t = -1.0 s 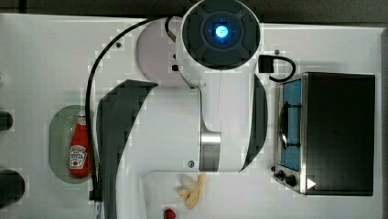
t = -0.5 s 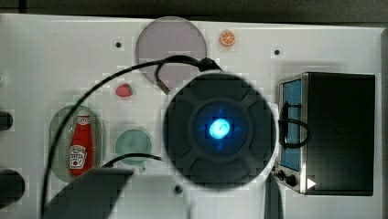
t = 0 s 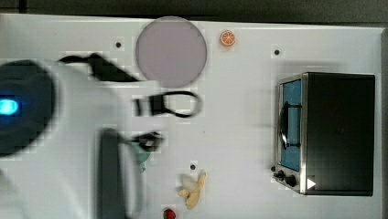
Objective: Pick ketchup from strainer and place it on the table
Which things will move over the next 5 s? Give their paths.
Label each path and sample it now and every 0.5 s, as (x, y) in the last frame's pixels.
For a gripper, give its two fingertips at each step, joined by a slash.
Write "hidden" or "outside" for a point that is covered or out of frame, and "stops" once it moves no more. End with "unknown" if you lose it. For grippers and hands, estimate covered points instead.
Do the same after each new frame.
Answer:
red ketchup bottle: hidden hidden (81, 146) (81, 146) (81, 146) (82, 145) (75, 145) (63, 141) (57, 130) (109, 90) hidden
gripper: (147, 134)/(111, 111) (72, 150)/(35, 142) (47, 154)/(11, 154) (81, 163)/(52, 163) (89, 159)/(62, 158) (92, 155)/(67, 153) (83, 155)/(65, 154) (56, 154)/(33, 149) (50, 151)/(25, 145) (112, 105)/(88, 95) (202, 91)/(185, 76)

